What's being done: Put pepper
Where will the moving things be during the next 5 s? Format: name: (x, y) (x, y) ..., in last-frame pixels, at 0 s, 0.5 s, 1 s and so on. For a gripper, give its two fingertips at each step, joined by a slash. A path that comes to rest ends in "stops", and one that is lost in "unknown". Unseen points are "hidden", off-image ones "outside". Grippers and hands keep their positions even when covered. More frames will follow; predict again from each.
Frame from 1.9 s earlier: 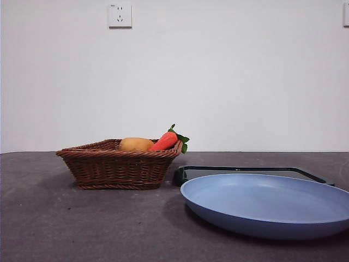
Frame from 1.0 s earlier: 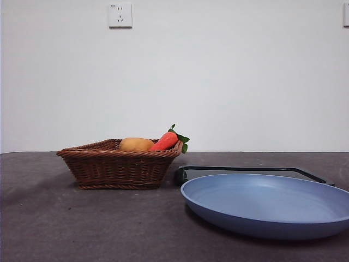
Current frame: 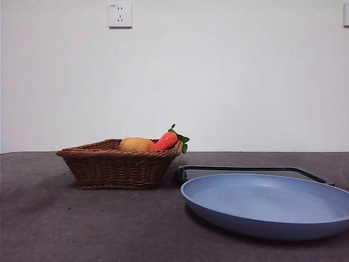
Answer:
blue plate: (269, 206) (269, 206) (270, 205) (274, 179) (296, 91) (302, 65) (303, 63) (303, 63) (303, 63) (289, 92) (259, 108)
green pepper: hidden hidden hidden hidden hidden hidden hidden hidden (131, 144) (144, 83) (216, 80)
left gripper: outside outside outside outside (90, 88)/(122, 76) (98, 139)/(131, 133) (104, 165)/(136, 161) (119, 166)/(135, 164) (121, 152)/(134, 150) (132, 85)/(146, 80) (200, 83)/(221, 81)
right gripper: outside (309, 143)/(338, 154) (313, 195)/(331, 197) (324, 161)/(333, 163) outside outside outside outside outside (346, 83)/(348, 87) (315, 104)/(320, 106)

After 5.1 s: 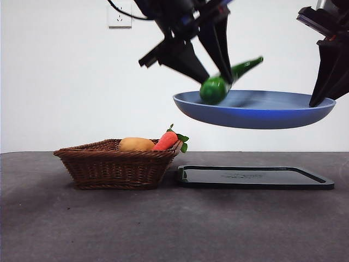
blue plate: (255, 109) (254, 117) (257, 116) (265, 138) (253, 161) (253, 169) stops
green pepper: (226, 81) (229, 108) (220, 106) (244, 130) (239, 156) (240, 163) (242, 164) stops
left gripper: (210, 85)/(231, 83) (203, 112)/(230, 112) (206, 93)/(233, 79) outside outside outside outside outside outside outside outside
right gripper: (311, 106)/(316, 109) (312, 110)/(317, 112) (317, 110)/(323, 112) (321, 133)/(326, 135) (299, 158)/(304, 160) (300, 153)/(307, 155) (312, 72)/(327, 79) outside outside outside outside

